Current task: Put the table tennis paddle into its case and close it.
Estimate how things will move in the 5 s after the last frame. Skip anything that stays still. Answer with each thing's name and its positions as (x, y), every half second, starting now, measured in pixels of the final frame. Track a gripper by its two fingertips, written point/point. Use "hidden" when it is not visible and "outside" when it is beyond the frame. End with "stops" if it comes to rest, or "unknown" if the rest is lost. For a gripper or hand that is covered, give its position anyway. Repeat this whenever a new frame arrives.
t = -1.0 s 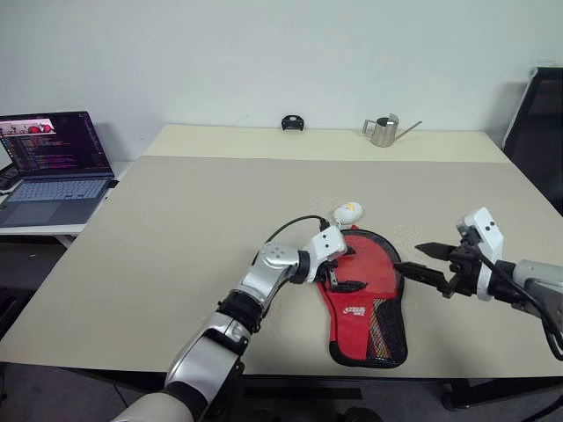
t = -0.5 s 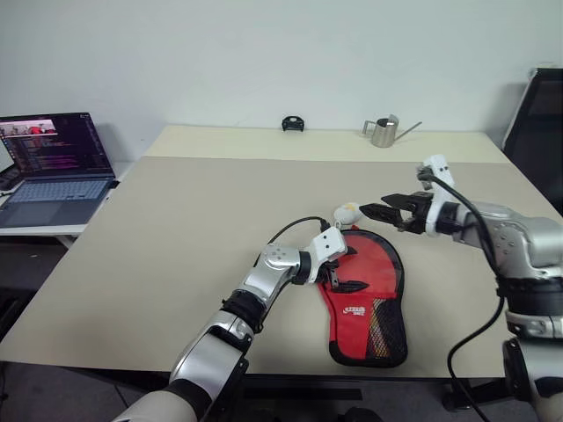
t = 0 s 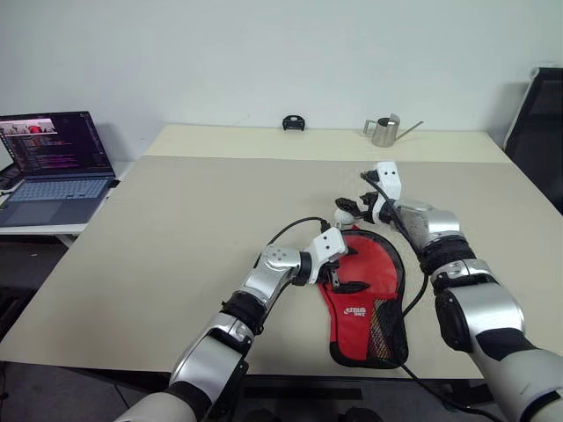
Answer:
white plush zipper charm: (348, 214) (345, 214) (343, 214) hidden (394, 209) (423, 239) (424, 298) (432, 359) (427, 390) (413, 397) (402, 400)
right gripper: (356, 197)/(335, 201) (351, 207)/(333, 210) (348, 211)/(336, 215) (361, 209)/(349, 212) (396, 205)/(387, 212) (425, 232)/(416, 241) (432, 291)/(426, 301) (441, 349)/(437, 363) (434, 378)/(431, 395) (419, 383)/(416, 405) (408, 354)/(403, 391)

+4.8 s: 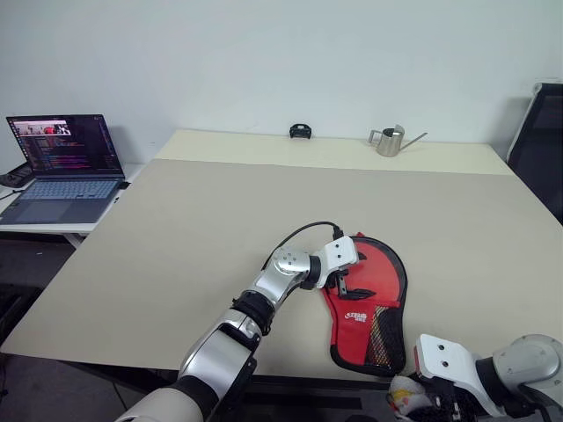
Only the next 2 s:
white plush zipper charm: (408, 397) (394, 404) (379, 411) (378, 409) (381, 397)
left gripper: (367, 258)/(376, 294) (351, 258)/(360, 293) (336, 258)/(344, 292) (289, 238)/(306, 267) (259, 226)/(283, 251)
right gripper: (408, 377)/(406, 416) (409, 319)/(400, 353) (410, 260)/(395, 291) (421, 230)/(402, 253) (431, 221)/(411, 239)

